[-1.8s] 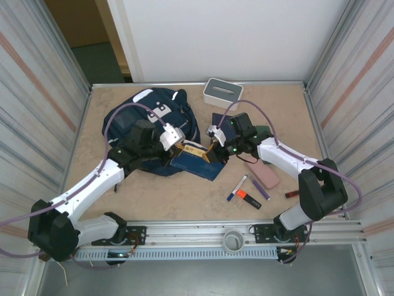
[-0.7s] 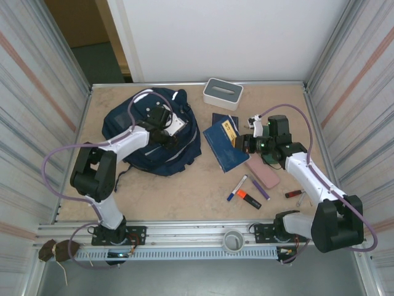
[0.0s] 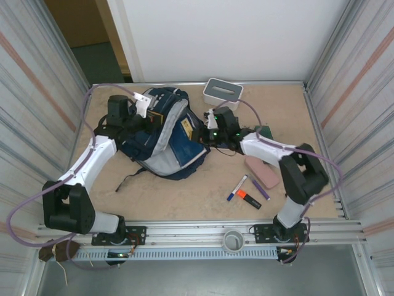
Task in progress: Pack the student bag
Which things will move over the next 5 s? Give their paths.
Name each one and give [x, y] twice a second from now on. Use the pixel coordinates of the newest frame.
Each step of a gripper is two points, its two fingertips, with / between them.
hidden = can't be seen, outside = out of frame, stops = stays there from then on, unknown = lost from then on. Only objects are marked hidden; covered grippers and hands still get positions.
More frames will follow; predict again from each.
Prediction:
navy backpack: [159, 134] [159, 134] [157, 134] [150, 136] stops
teal-blue book with yellow label: [185, 141] [161, 125] [160, 125] hidden hidden hidden hidden hidden hidden hidden hidden
dark navy book with yellow label: [225, 131] [225, 131] [225, 131] [224, 131] [223, 132] [223, 133] [225, 133] [224, 125] [225, 115] [229, 115] [234, 123]
left gripper: [163, 117]/[163, 120] [160, 113]/[159, 116] [160, 115]/[159, 119] [173, 123]/[173, 130] [213, 124]/[211, 131] [219, 122]/[216, 127] [219, 122]/[217, 126] [217, 115]/[217, 117] [215, 107]/[215, 109] [200, 114]/[199, 122] [181, 146]/[175, 154]
right gripper: [191, 134]/[191, 136] [172, 122]/[172, 125] [191, 123]/[190, 131] [226, 123]/[225, 130] [225, 128]/[225, 135] [228, 129]/[228, 135] [230, 129]/[230, 134] [231, 128]/[231, 131] [227, 121]/[227, 124] [231, 120]/[230, 122] [236, 127]/[236, 129]

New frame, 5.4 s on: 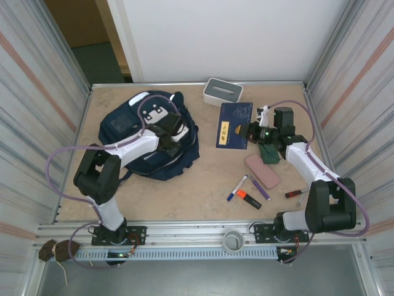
navy backpack: [150, 136] [156, 136] [160, 136] [160, 136] [160, 135] [160, 134] [164, 135] [172, 139] [173, 138] [176, 136] [177, 135]
dark navy book with yellow label: [234, 126] [206, 134] [180, 135] [166, 127] [163, 126] [161, 125] hidden hidden hidden hidden hidden
left gripper: [177, 150]/[174, 154] [169, 132]/[168, 135] [164, 121]/[164, 124] [164, 119]/[164, 122] [163, 117]/[163, 120] [166, 120]/[167, 123] [179, 127]/[179, 131] [182, 132]/[181, 141] [176, 145]/[174, 154] [184, 169]/[182, 176] [186, 180]/[184, 185]
right gripper: [236, 129]/[236, 131] [208, 135]/[208, 138] [184, 135]/[184, 138] [175, 127]/[175, 131] [180, 127]/[180, 134] [194, 136]/[194, 144] [208, 139]/[208, 144] [218, 129]/[218, 132] [216, 139]/[216, 142] [220, 137]/[220, 140] [222, 133]/[222, 136]

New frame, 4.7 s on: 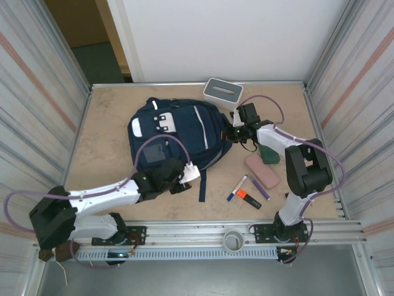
left gripper: [191, 183]/[189, 188] [183, 179]/[180, 184] [176, 172]/[173, 176] [174, 167]/[172, 170] [175, 162]/[173, 165] [175, 162]/[173, 165] [175, 162]/[173, 165] [175, 162]/[173, 164] [179, 163]/[177, 165] [189, 166]/[188, 169] [192, 167]/[190, 170]
right gripper: [222, 133]/[222, 136] [222, 133]/[222, 136] [220, 134]/[220, 142] [205, 149]/[204, 156] [188, 168]/[185, 173] [188, 163]/[186, 165] [188, 162]/[186, 164] [194, 159]/[192, 161] [204, 157]/[202, 159] [204, 159]/[203, 162] [209, 158]/[208, 162]

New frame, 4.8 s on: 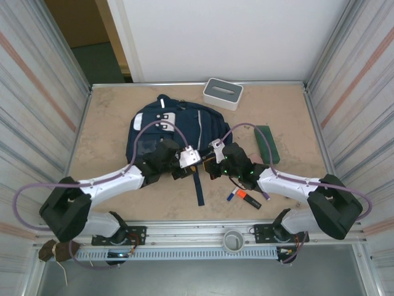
navy backpack: [175, 133] [173, 133] [169, 133] [167, 136] [164, 137] [163, 138] [162, 140] [160, 141] [158, 144] [157, 146] [156, 146]
left gripper: [196, 168]/[194, 171] [187, 166]/[185, 169] [180, 164]/[178, 168] [196, 167]/[194, 170] [189, 164]/[188, 167] [187, 162]/[185, 166] [191, 162]/[189, 165] [195, 161]/[193, 164] [194, 163]/[192, 166] stops
right gripper: [205, 160]/[204, 163] [216, 156]/[215, 159] [215, 152]/[214, 156] [207, 156]/[206, 160] [212, 152]/[212, 156] [210, 155]/[210, 159] [207, 156]/[207, 160] [205, 156]/[205, 160] [203, 156]/[203, 159] [200, 155]/[200, 158] [199, 156]/[199, 159]

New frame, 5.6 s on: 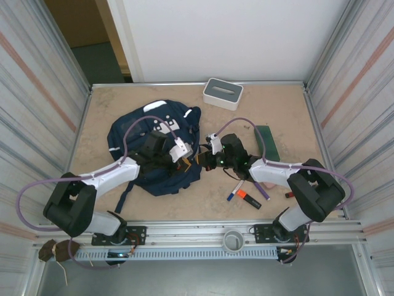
navy backpack: [155, 147] [155, 147] [154, 146] [154, 146] [165, 142] [170, 141] [167, 142] [169, 144] [169, 144] stops
left gripper: [191, 163]/[189, 166] [188, 162]/[186, 165] [185, 160]/[183, 163] [182, 158]/[180, 162] [177, 158]/[175, 162] [186, 163]/[184, 166] [188, 160]/[186, 163] [180, 161]/[179, 164] [182, 162]/[180, 168] [181, 161]/[179, 170] [185, 160]/[182, 169]
right gripper: [197, 157]/[197, 160] [197, 155]/[197, 159] [197, 153]/[197, 157] [198, 152]/[198, 156] [208, 149]/[209, 153] [203, 150]/[204, 154] [199, 154]/[200, 157] [205, 147]/[206, 151] [207, 143]/[208, 147] stops

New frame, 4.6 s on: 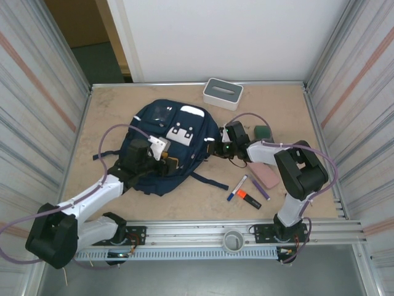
navy backpack: [166, 146] [166, 146] [164, 144] [162, 142] [159, 140] [157, 138] [157, 138] [157, 138] [157, 138] [158, 138] [162, 137]
left gripper: [178, 160]/[176, 168] [187, 160]/[183, 170] [186, 160]/[182, 167] [185, 160]/[181, 167] [185, 160]/[180, 166] [186, 160]/[182, 165] [186, 160]/[182, 165] [183, 160]/[179, 166] [183, 160]/[179, 166] [177, 160]/[173, 165] [176, 161]/[172, 169]

